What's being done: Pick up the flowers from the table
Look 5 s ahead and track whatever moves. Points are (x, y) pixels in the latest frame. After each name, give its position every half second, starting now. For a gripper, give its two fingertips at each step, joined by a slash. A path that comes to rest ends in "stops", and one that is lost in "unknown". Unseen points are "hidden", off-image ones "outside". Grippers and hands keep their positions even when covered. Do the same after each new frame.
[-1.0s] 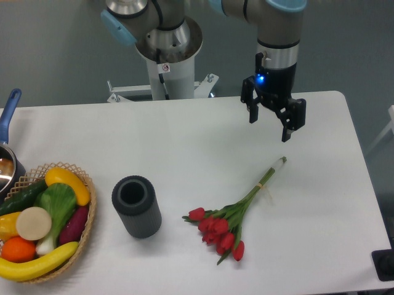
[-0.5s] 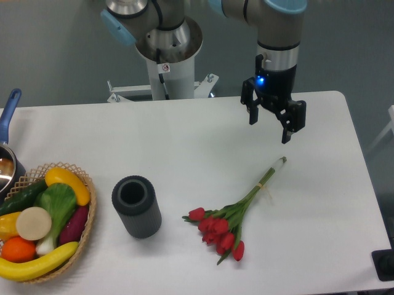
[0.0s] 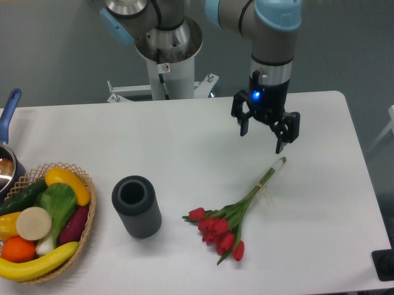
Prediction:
bunch of red tulips: (233, 216) (233, 216) (233, 216) (233, 216) (233, 216) (233, 216) (233, 216) (230, 216) (229, 217) (222, 210) (215, 204)
gripper: (279, 149)/(247, 134) (250, 178)/(219, 160) (241, 203)/(211, 185) (246, 211)/(217, 193) (251, 212)/(222, 196) (251, 216)/(223, 200) (251, 215)/(226, 201) (244, 213)/(229, 204) (239, 209)/(232, 205) (242, 205)/(235, 202) (229, 199)/(221, 195)

